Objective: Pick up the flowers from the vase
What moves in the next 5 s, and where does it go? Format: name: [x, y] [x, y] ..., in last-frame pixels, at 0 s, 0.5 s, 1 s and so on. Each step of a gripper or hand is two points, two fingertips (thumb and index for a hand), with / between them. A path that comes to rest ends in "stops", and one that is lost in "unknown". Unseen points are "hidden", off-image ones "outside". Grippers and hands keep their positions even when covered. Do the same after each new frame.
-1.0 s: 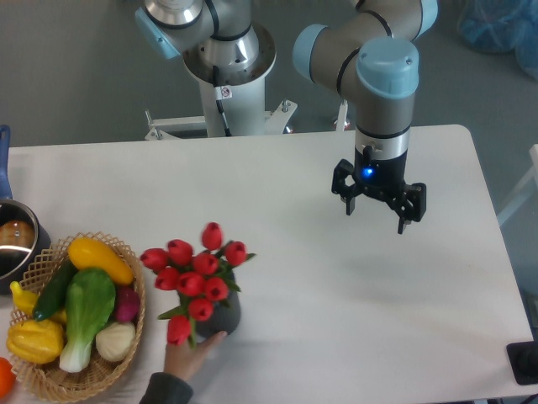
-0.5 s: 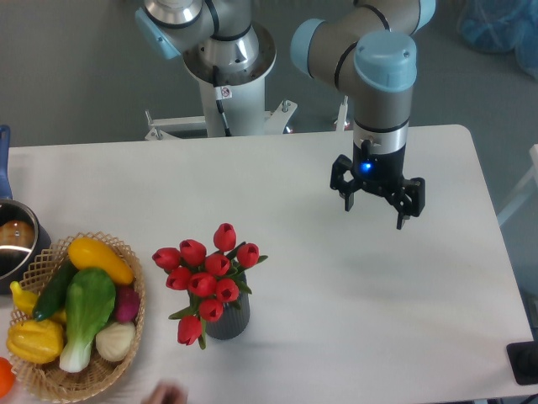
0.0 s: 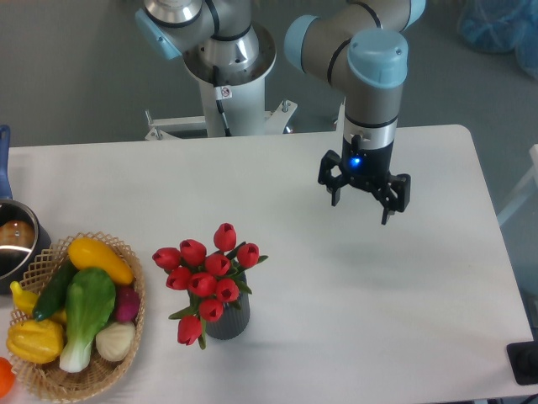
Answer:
red tulip bouquet: [208, 283] [208, 283] [208, 283] [208, 283] [208, 283] [208, 283] [208, 284] [214, 283] [214, 273] [210, 257] [222, 236]
gripper: [383, 217]/[338, 201] [352, 234]/[308, 213] [307, 250]/[266, 224] [265, 269]/[226, 236] [260, 274]/[221, 237] [243, 288]/[205, 248] [218, 275]/[212, 269] [231, 268]/[231, 268] [224, 265]/[224, 265] [214, 243]/[214, 243] [230, 229]/[230, 229]

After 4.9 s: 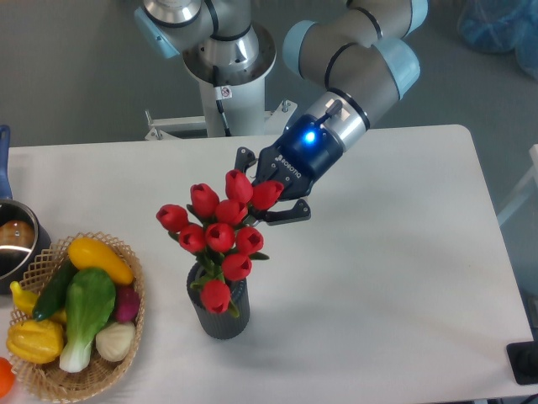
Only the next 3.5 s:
red tulip bouquet: [220, 239] [239, 216] [261, 190] [291, 179] [333, 205] [377, 227] [389, 232] [379, 241]
human hand: outside outside outside outside outside outside [194, 388]/[171, 375] [235, 336]/[187, 307]
gripper: [227, 229]/[227, 229] [244, 208]/[244, 208] [267, 187]/[267, 187] [286, 170]/[286, 170] [335, 202]/[335, 202] [388, 212]/[388, 212] [396, 214]/[396, 214] [384, 219]/[384, 219]

